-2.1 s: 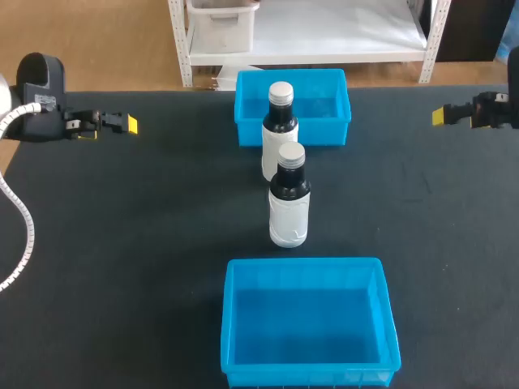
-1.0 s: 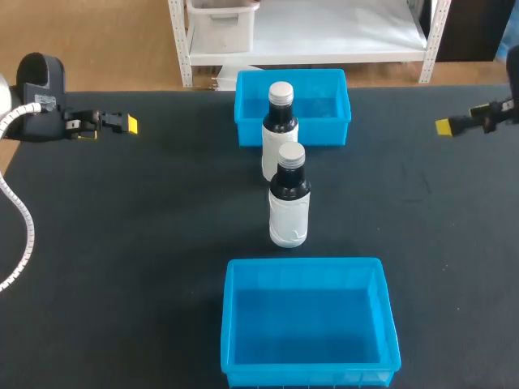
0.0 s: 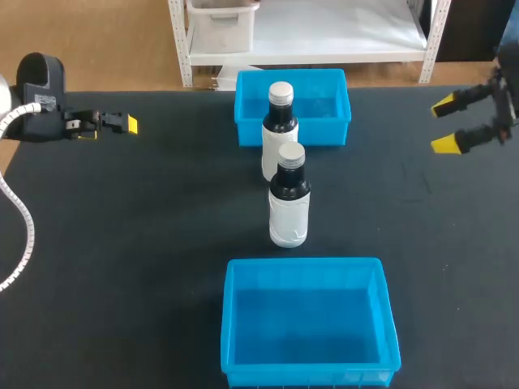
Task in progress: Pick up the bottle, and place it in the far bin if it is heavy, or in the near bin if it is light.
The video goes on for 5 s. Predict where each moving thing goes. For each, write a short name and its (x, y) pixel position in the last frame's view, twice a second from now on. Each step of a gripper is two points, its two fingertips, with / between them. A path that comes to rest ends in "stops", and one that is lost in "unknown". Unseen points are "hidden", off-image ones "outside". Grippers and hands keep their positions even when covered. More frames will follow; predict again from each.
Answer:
dark bottle with white label: (289, 198) (289, 198) (289, 198) (289, 198) (289, 198) (290, 198) (290, 198) (290, 199) (291, 197) (293, 186) (298, 164)
robot's right gripper: (434, 146)/(434, 114) (392, 164)/(389, 127) (344, 185)/(339, 147) (315, 188)/(310, 151) (295, 193)/(292, 157) (284, 195)/(282, 160) (281, 195)/(279, 162) (281, 188)/(280, 166) (281, 184)/(281, 168) (282, 173)/(282, 156) (286, 149)/(286, 131)

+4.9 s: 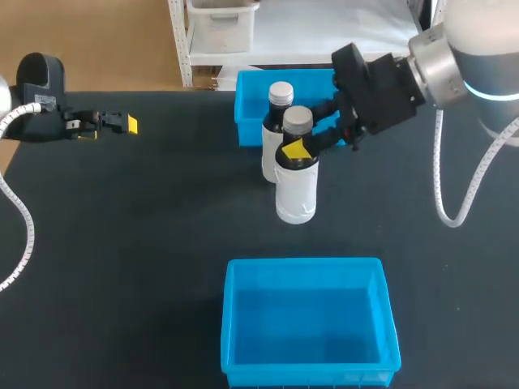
dark bottle with white label: (297, 168) (301, 151) (318, 137) (375, 121) (419, 90) (408, 63) (370, 48) (331, 40) (303, 47) (282, 58) (267, 68)
robot's right gripper: (286, 153)/(285, 135) (288, 133)/(289, 115) (301, 120)/(301, 103) (360, 103)/(362, 86) (416, 70)/(418, 53) (408, 43)/(408, 28) (367, 27)/(368, 14) (323, 15)/(328, 4) (292, 24)/(298, 14) (271, 38)/(277, 28) (257, 48)/(262, 38)

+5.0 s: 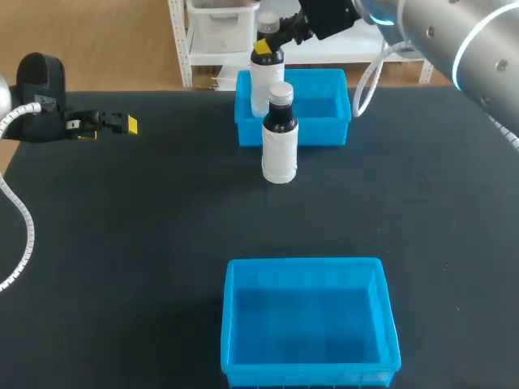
dark bottle with white label: (267, 68) (267, 73) (265, 79) (264, 84) stops
robot's right gripper: (257, 48)/(262, 38) (256, 53)/(262, 43) (254, 58)/(260, 47) (254, 64)/(259, 54) (254, 68)/(259, 58) (265, 68)/(278, 47) (306, 63)/(316, 43) (348, 85)/(349, 61) (344, 113)/(340, 86) (313, 125)/(315, 95) (298, 125)/(297, 95)

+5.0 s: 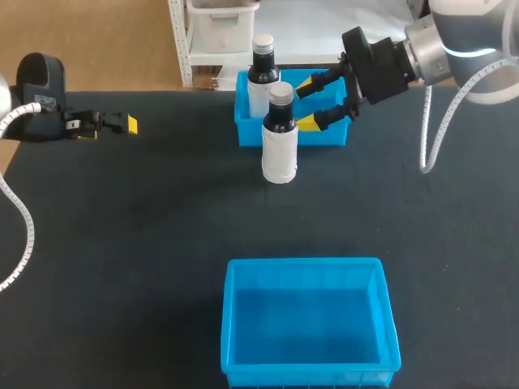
dark bottle with white label: (280, 135) (280, 135) (280, 135) (280, 136) (281, 137) (286, 112) (296, 85) (309, 71) (328, 84) (322, 126) (304, 177)
robot's right gripper: (298, 125)/(297, 95) (284, 126)/(282, 97) (275, 127)/(273, 99) (273, 123)/(271, 106) (273, 120)/(272, 107) (278, 90)/(277, 76) (288, 63)/(287, 48) (299, 49)/(297, 34) (322, 60)/(318, 44) (320, 88)/(315, 70) (286, 165)/(280, 143)

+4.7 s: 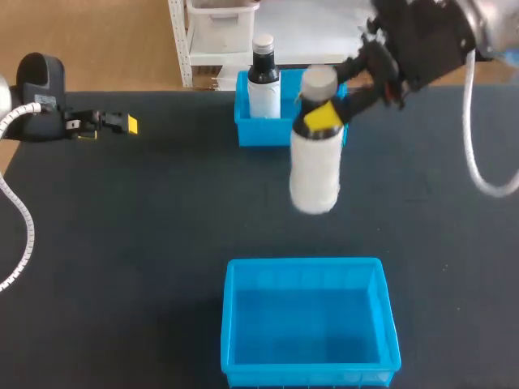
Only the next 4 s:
dark bottle with white label: (316, 144) (296, 199) (280, 242) (274, 262) (275, 273) (273, 278) stops
robot's right gripper: (308, 119)/(302, 101) (279, 188)/(274, 165) (264, 228)/(263, 203) (261, 246)/(259, 222) (263, 259)/(260, 235) (262, 266)/(259, 242) (261, 268)/(258, 244) (265, 275)/(260, 236) (316, 254)/(315, 210)

